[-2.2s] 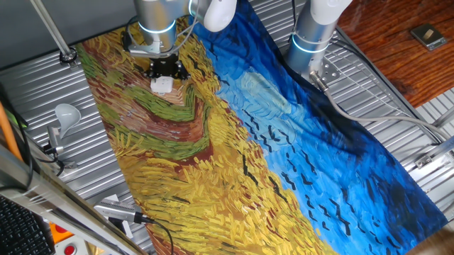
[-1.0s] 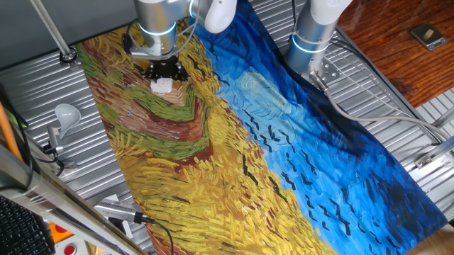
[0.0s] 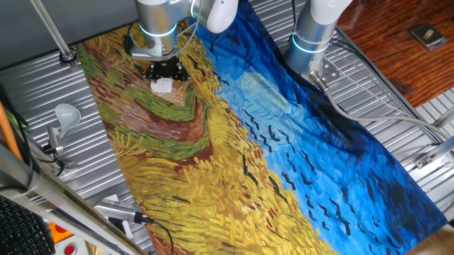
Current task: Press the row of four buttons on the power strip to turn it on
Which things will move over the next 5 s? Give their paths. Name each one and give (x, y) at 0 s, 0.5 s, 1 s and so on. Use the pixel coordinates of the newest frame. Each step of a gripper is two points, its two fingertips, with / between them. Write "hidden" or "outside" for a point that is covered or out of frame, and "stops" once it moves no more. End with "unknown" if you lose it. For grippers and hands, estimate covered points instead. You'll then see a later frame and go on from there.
small brass weight: (428, 33) (428, 33) (428, 33) (428, 33) (428, 33) (428, 33) (428, 33) (428, 33) (428, 33) (432, 30) (436, 27)
right gripper: outside outside outside (441, 28)/(446, 32) (431, 28)/(437, 33) (428, 29)/(434, 34) (427, 30)/(433, 35) (427, 30)/(432, 35) (427, 30)/(432, 35) (431, 27)/(436, 31) (435, 23)/(440, 28)

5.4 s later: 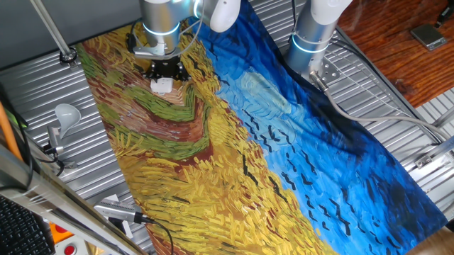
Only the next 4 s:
left gripper: (166, 75)/(170, 75) (166, 75)/(170, 75) (167, 75)/(170, 75) (166, 75)/(170, 75) (167, 73)/(170, 73) (168, 69)/(171, 69) (169, 65)/(173, 65) (170, 66)/(173, 66) (169, 80)/(172, 80)

